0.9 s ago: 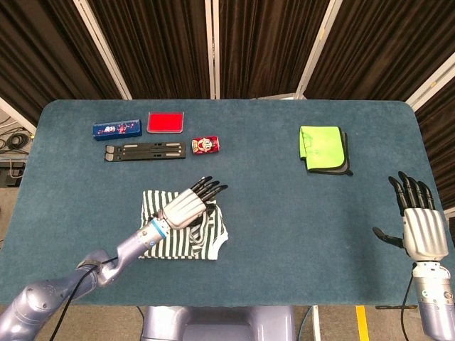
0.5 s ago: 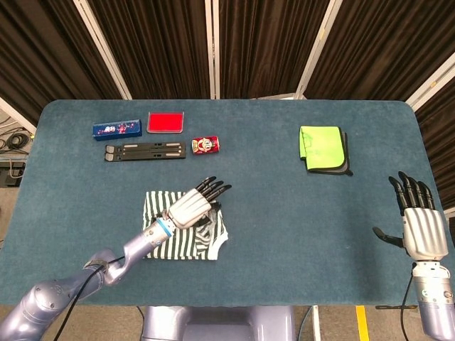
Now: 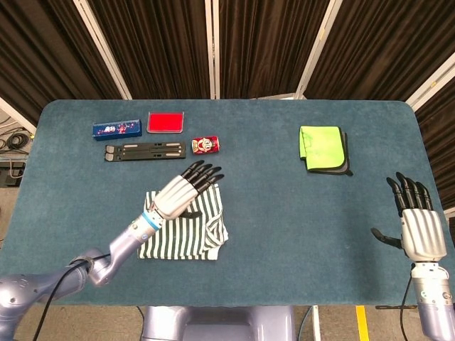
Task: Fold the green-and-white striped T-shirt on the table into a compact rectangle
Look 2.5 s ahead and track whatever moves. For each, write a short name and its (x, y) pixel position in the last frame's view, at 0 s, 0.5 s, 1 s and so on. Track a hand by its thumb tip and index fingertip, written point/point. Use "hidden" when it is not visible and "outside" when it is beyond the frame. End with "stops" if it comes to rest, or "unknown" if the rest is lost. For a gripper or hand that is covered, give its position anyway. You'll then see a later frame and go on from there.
left robot hand: (202, 213)/(224, 175) (196, 222)/(218, 183) (207, 232)/(230, 193) (224, 243)/(250, 206) (207, 226)/(227, 185) (136, 220)/(138, 171)

